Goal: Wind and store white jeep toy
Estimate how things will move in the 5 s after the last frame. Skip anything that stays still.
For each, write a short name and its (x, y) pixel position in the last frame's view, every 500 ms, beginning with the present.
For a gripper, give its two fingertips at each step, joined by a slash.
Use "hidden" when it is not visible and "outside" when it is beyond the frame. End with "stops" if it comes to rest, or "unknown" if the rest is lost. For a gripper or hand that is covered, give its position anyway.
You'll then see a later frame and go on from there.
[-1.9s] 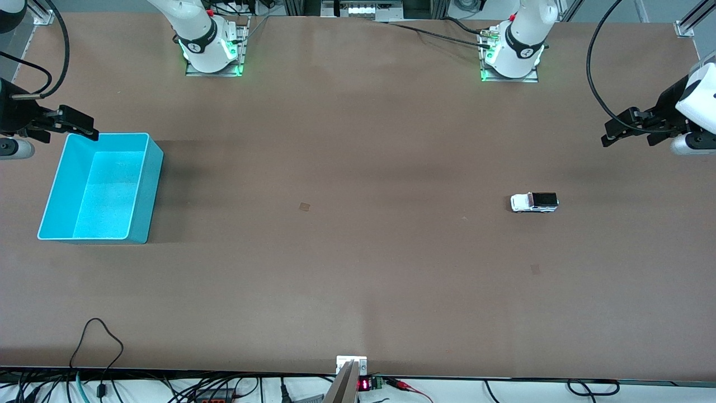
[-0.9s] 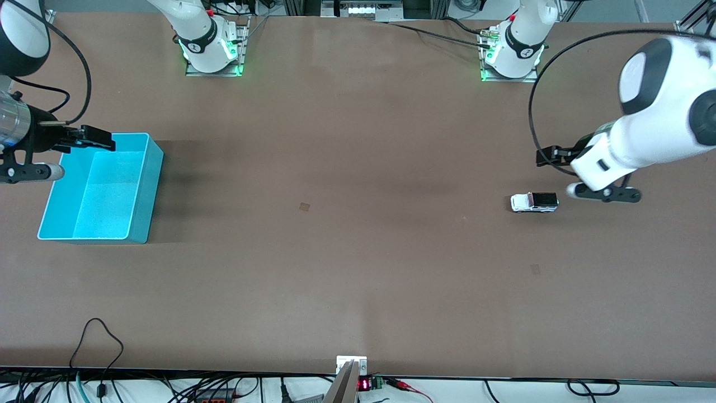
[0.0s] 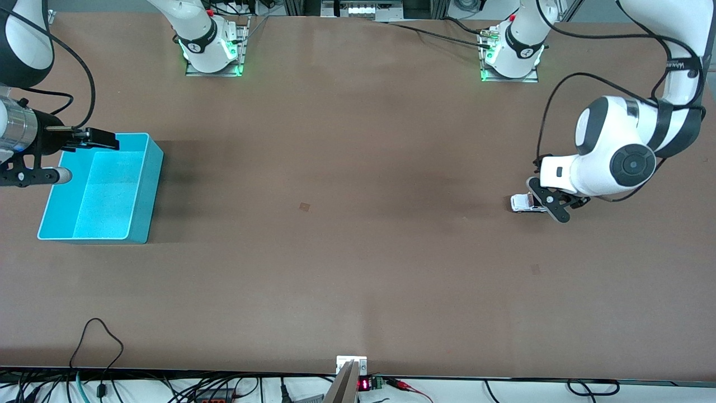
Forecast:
robot's left gripper: (539, 171)/(560, 197) (542, 186)/(547, 216) (545, 186)/(545, 215) (544, 184)/(545, 212) (543, 184)/(544, 211) (542, 191)/(543, 209) (543, 195)/(543, 210) (543, 195)/(544, 210) (543, 195)/(544, 210) (545, 195)/(546, 210) (550, 195)/(551, 210)

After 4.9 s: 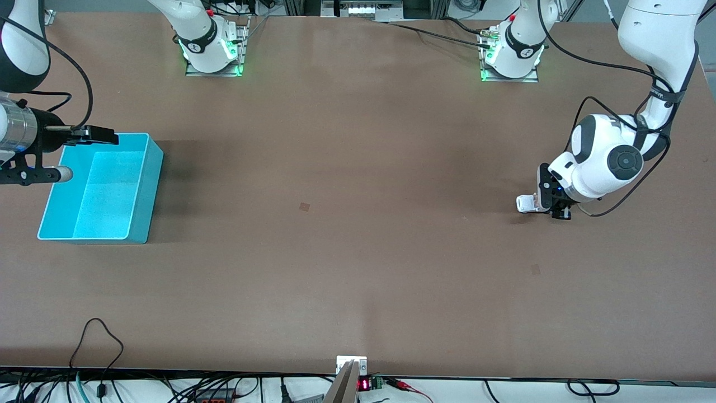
white toy jeep: (540, 203) (556, 203) (569, 203) (588, 201) (601, 200) (588, 201) (548, 203) (476, 205) (384, 209) (291, 213) (217, 216)
robot's left gripper: (548, 195)/(549, 210) (564, 195)/(565, 210) (578, 194)/(579, 209) (596, 193)/(598, 208) (615, 191)/(617, 206) (612, 185)/(615, 210) (612, 178)/(616, 207) (578, 186)/(580, 216) (553, 193)/(558, 223) (536, 199)/(557, 225) (536, 212)/(569, 226)

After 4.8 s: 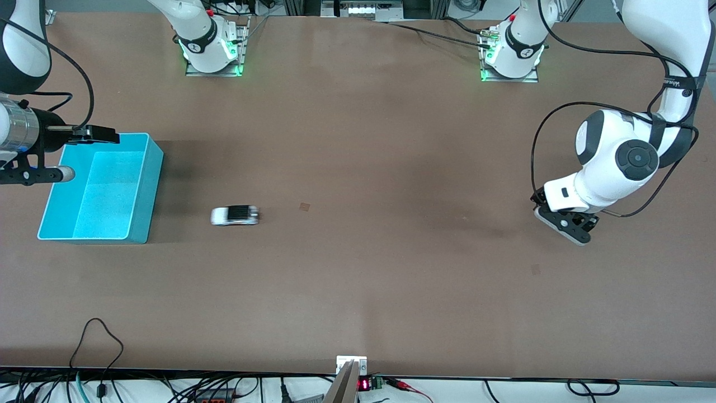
white toy jeep: (235, 215) (190, 217) (171, 218) stops
robot's left gripper: (537, 208)/(566, 227) (543, 219)/(579, 228) (582, 233)/(622, 236) (601, 229)/(643, 230) (621, 211)/(665, 209) (622, 193)/(666, 191) (620, 186)/(664, 184) (622, 182)/(667, 180) (616, 177)/(661, 175) stops
robot's right gripper: (77, 140)/(116, 139) (78, 139)/(116, 138) (80, 140)/(118, 139) (101, 172)/(134, 158) (123, 197)/(149, 173) (137, 216)/(156, 187) (158, 220)/(165, 190) (161, 221)/(164, 192) (169, 228)/(172, 201) (174, 232)/(176, 205) (177, 229)/(179, 210)

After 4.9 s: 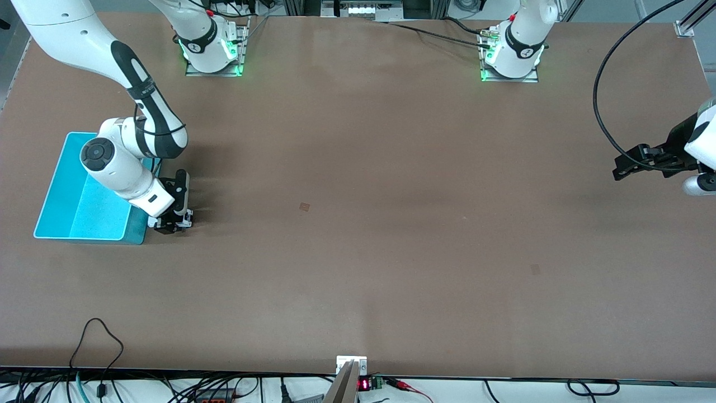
white toy jeep: (171, 218) (170, 221) (164, 221) (155, 213) (126, 196) (113, 183) (105, 177) (108, 181) (114, 183) stops
robot's left gripper: (617, 176)/(662, 173) (620, 176)/(664, 173) (619, 176)/(664, 173) (616, 194)/(661, 192) (601, 186)/(645, 186) (608, 180)/(653, 179) (608, 180)/(654, 178) (616, 180)/(661, 177) (614, 176)/(658, 174) (598, 171)/(643, 171) (601, 169)/(646, 168)
robot's right gripper: (177, 230)/(179, 208) (177, 227)/(178, 212) (165, 230)/(173, 214) (151, 222)/(164, 207) (115, 203)/(134, 192) (102, 186)/(122, 183) (85, 184)/(105, 184) (92, 189)/(111, 189) (100, 190)/(118, 189) (102, 192)/(119, 191) (106, 195)/(128, 193)

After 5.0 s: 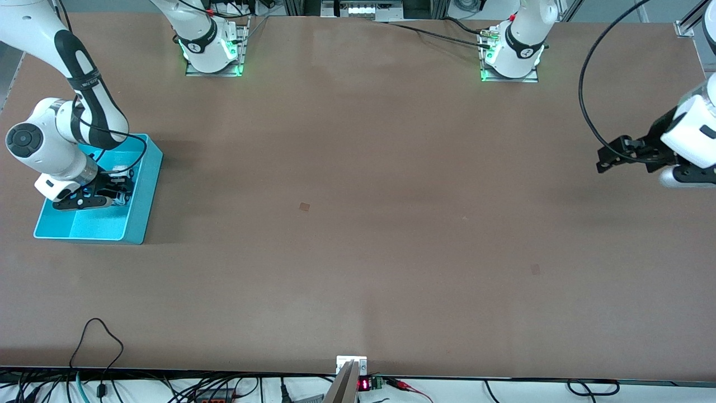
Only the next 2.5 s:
robot's left gripper: (601, 168)/(646, 168) (587, 153)/(633, 154) (595, 156)/(641, 156) (600, 161)/(645, 160) (602, 168)/(648, 167) (604, 169)/(649, 168)
robot's right gripper: (106, 195)/(128, 193) (96, 197)/(127, 195) (71, 190)/(106, 189) (46, 169)/(86, 166) (24, 144)/(72, 137) (30, 135)/(78, 127)

